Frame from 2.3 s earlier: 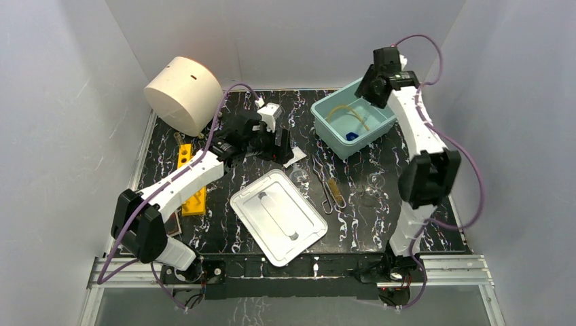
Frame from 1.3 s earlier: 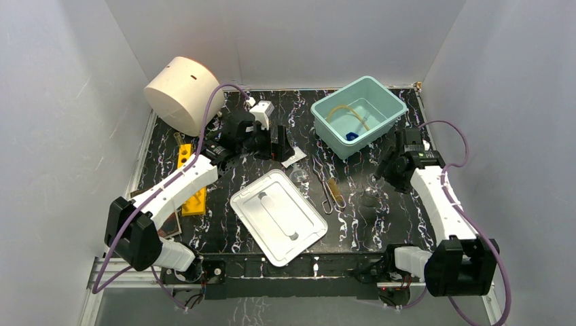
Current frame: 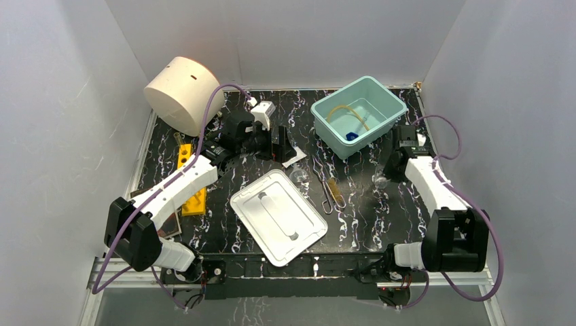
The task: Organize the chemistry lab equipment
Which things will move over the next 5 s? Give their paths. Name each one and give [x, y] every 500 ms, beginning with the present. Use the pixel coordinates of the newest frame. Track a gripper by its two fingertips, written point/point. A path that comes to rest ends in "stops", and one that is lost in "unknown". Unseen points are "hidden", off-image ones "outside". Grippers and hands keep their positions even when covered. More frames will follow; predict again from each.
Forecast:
teal plastic bin: [358, 116] [358, 116] [358, 116] [357, 117] [350, 120] stops
clear glass beaker: [381, 181] [384, 137] [360, 125] [335, 114] [327, 119] [325, 117] [338, 113] [347, 112] stops
robot's left gripper: [274, 148]/[296, 152] [272, 147]/[295, 152] [269, 148]/[292, 152] [266, 148]/[290, 153] [266, 148]/[290, 153] [266, 148]/[289, 153] [262, 150]/[286, 155] stops
robot's right gripper: [392, 179]/[392, 179] [395, 140]/[395, 140] [365, 124]/[365, 124] [343, 115]/[343, 115] [327, 122]/[327, 122] [338, 113]/[338, 113] [356, 111]/[356, 111] [354, 108]/[354, 108] [351, 102]/[358, 104] [352, 104]/[366, 108] [351, 120]/[371, 121]

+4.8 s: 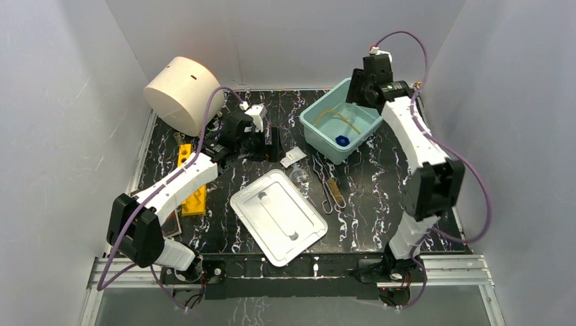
robot's right gripper: [351, 99]/[368, 102] [349, 144]/[368, 144] [331, 178]/[348, 177] [333, 154]/[352, 155] [340, 144]/[355, 147] [331, 170]/[346, 170] [327, 172]/[334, 171] [327, 174]/[333, 173] [327, 171]/[329, 170] [330, 171]/[330, 171] [336, 157]/[336, 157]

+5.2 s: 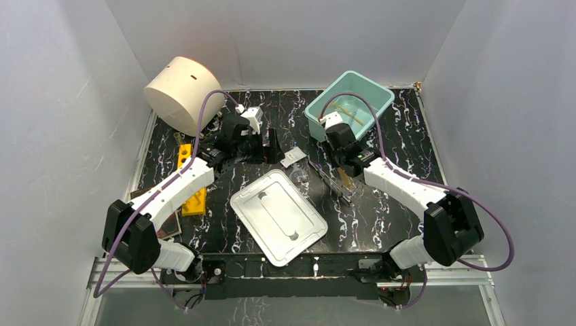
brown test tube brush: [344, 176] [341, 173] [334, 161] [337, 115] [347, 121] [342, 124] hidden hidden hidden hidden hidden
robot's left gripper: [260, 155]/[284, 155] [260, 155]/[284, 155] [259, 155]/[283, 155] [257, 154]/[281, 154] [253, 155]/[277, 155] [249, 155]/[274, 155] [248, 155]/[273, 155] [251, 155]/[276, 154] [256, 157]/[278, 155] [254, 158]/[277, 155] [250, 158]/[273, 154]
robot's right gripper: [337, 154]/[337, 154] [336, 157]/[336, 157] [326, 135]/[326, 135] [346, 81]/[346, 81] [354, 109]/[354, 109] [348, 119]/[348, 119] [344, 112]/[352, 117] [327, 108]/[343, 109] [300, 165]/[313, 158] [300, 176]/[309, 171] [301, 170]/[305, 167]

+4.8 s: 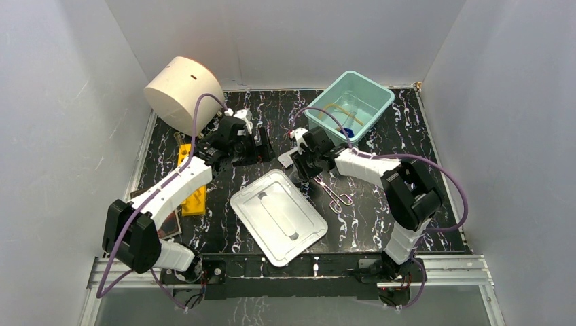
clear funnel: [300, 176] [297, 170] [293, 168] [290, 165] [287, 163] [283, 162] [281, 161] [278, 159] [278, 159] [280, 159] [310, 134]
robot's left gripper: [252, 159]/[275, 155] [249, 158]/[272, 153] [251, 160]/[272, 152] [264, 160]/[282, 148] [281, 158]/[290, 147] [287, 153]/[289, 151] [288, 152]/[288, 151] [285, 145]/[286, 145] [286, 148]/[287, 148] [285, 148]/[286, 148] [276, 142]/[288, 138]
robot's right gripper: [300, 176]/[308, 170] [303, 169]/[303, 168] [302, 169]/[302, 169] [299, 170]/[299, 170] [295, 169]/[295, 169] [293, 164]/[293, 164] [289, 166]/[297, 160] [286, 148]/[299, 148] [283, 136]/[291, 139] [282, 138]/[285, 139] [290, 135]/[290, 135]

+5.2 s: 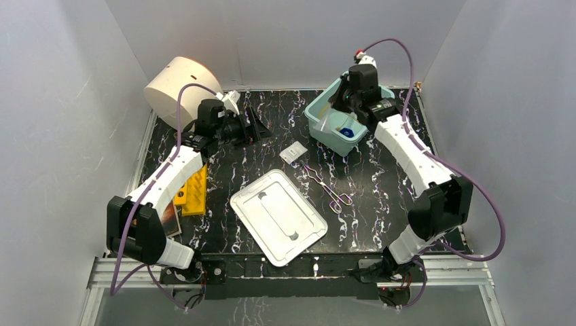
clear funnel: [324, 122] [343, 110] [345, 118] [347, 125] stops
robot's left gripper: [258, 141]/[274, 135] [256, 144]/[272, 138] [256, 147]/[272, 141] [255, 148]/[271, 143] [254, 150]/[270, 143] [245, 157]/[262, 147] [240, 163]/[258, 152] [240, 163]/[258, 153] [240, 163]/[258, 153] [242, 163]/[259, 152] [252, 157]/[266, 148]
robot's right gripper: [332, 100]/[332, 100] [355, 98]/[355, 98] [349, 123]/[349, 123] [345, 117]/[356, 121] [336, 107]/[351, 107] [297, 155]/[312, 148] [301, 165]/[312, 161] [298, 161]/[304, 158] [301, 162]/[305, 159] [306, 161]/[306, 161] [308, 150]/[308, 150]

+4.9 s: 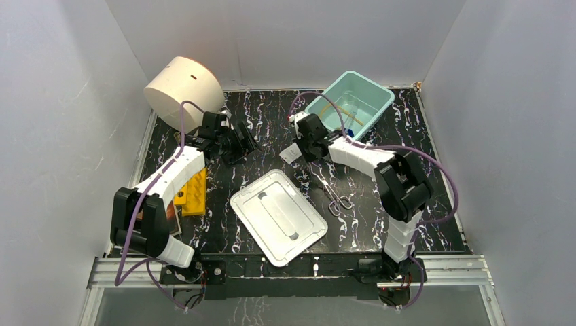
metal crucible tongs: [329, 189] [329, 185] [320, 178] [310, 176] [305, 175] [302, 173] [300, 162] [301, 160] [301, 158] [318, 145] [337, 130]
robot's left gripper: [246, 161]/[261, 151] [266, 158]/[279, 152] [292, 165]/[304, 162] [303, 162]/[310, 160] [310, 157]/[310, 157] [307, 151]/[307, 151] [305, 132]/[305, 131] [307, 129]/[308, 128] [303, 129]/[308, 125] [280, 125]/[292, 119] [264, 142]/[279, 137]
robot's right gripper: [308, 156]/[308, 156] [309, 148]/[309, 148] [306, 139]/[306, 139] [301, 137]/[301, 137] [303, 138]/[304, 138] [299, 125]/[313, 130] [297, 147]/[311, 150] [295, 145]/[300, 146] [294, 143]/[294, 143] [314, 124]/[314, 124] [349, 85]/[349, 85]

